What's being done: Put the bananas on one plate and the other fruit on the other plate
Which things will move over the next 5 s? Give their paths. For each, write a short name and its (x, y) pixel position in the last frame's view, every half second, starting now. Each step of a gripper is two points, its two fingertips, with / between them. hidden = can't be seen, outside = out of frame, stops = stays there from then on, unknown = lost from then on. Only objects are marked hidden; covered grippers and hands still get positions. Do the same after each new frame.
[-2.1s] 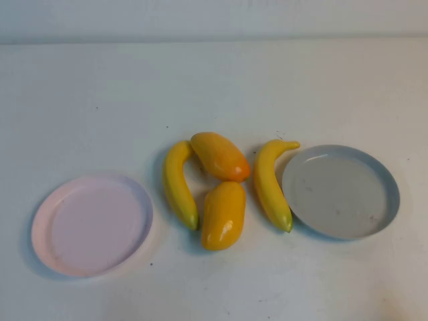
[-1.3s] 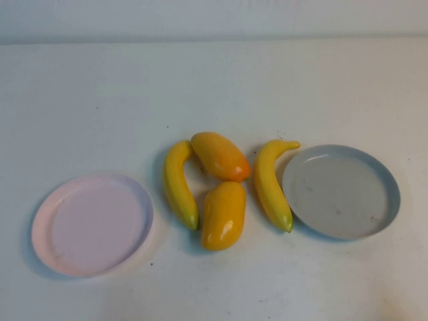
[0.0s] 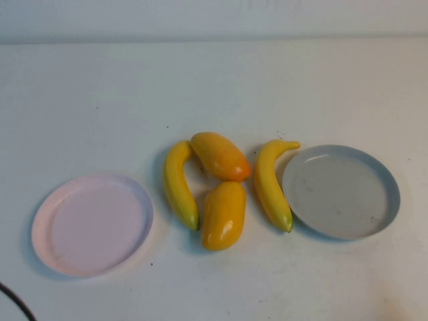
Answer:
yellow mango: (223, 215) (223, 215) (223, 215) (223, 215) (223, 215) (216, 207) (207, 197) (157, 204) (93, 225) (97, 227) (96, 227)
robot's left gripper: outside (55, 211)/(55, 211) (179, 198)/(179, 198) (222, 204)/(229, 209) (213, 190)/(251, 213) (211, 196)/(248, 219) (214, 197)/(244, 215) (139, 168)/(175, 183) (77, 199)/(113, 207) (74, 200)/(115, 209) (172, 142)/(213, 145)

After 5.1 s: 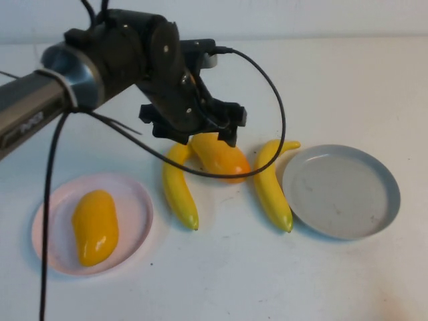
yellow mango: (96, 227) (96, 227) (96, 227) (96, 227) (96, 227) (96, 227) (96, 227) (98, 227) (105, 226) (110, 227) (110, 227)
orange-tipped mango: (220, 156) (220, 156) (218, 151) (218, 145) (223, 133) (137, 146) (75, 183) (41, 217) (53, 224) (56, 232) (54, 232)
robot's left gripper: (192, 138)/(232, 140) (208, 147)/(246, 147) (201, 161)/(238, 160) (207, 156)/(238, 157) (208, 144)/(240, 154) (124, 146)/(163, 159) (5, 213)/(51, 214) (17, 235)/(60, 233) (36, 233)/(83, 231) (20, 190)/(35, 189) outside

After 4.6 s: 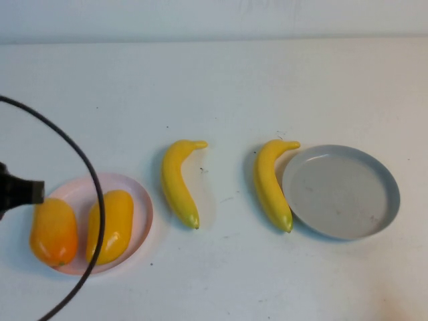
robot's left gripper: (12, 191)/(17, 191) outside outside outside outside outside stops
robot's right gripper: outside outside outside outside outside outside outside outside outside (419, 226)/(419, 226) (276, 188)/(289, 186)

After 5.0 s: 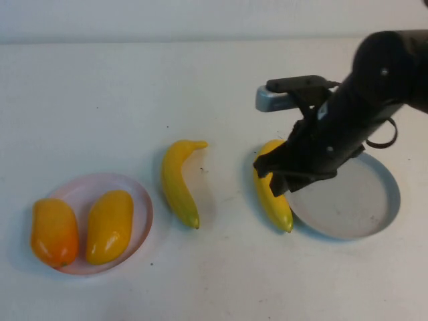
yellow banana: (270, 183) (270, 183) (265, 184) (263, 185) (261, 187) (268, 159) (309, 175) (350, 192) (358, 195) stops
robot's right gripper: (276, 188)/(289, 186) (242, 173)/(266, 171) (248, 182)/(272, 179) (244, 178)/(267, 176) (240, 189)/(263, 187) (248, 157)/(267, 154) (356, 180)/(378, 181) (350, 192)/(378, 193) (269, 173)/(297, 167) (167, 172)/(195, 163) (161, 188)/(190, 179)

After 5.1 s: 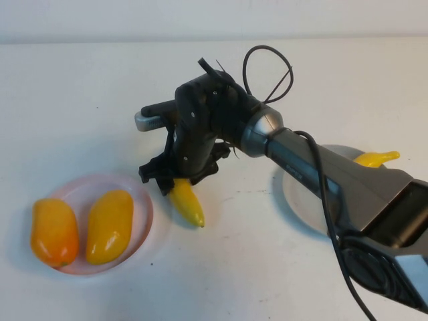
yellow banana: (181, 183) (192, 141) (315, 178) (325, 195) (321, 191) (324, 193) stops
robot's right gripper: (164, 188)/(189, 181) (173, 143)/(195, 138) (294, 174)/(318, 175) (312, 190)/(341, 192) (377, 217)/(384, 217) outside outside outside outside stops

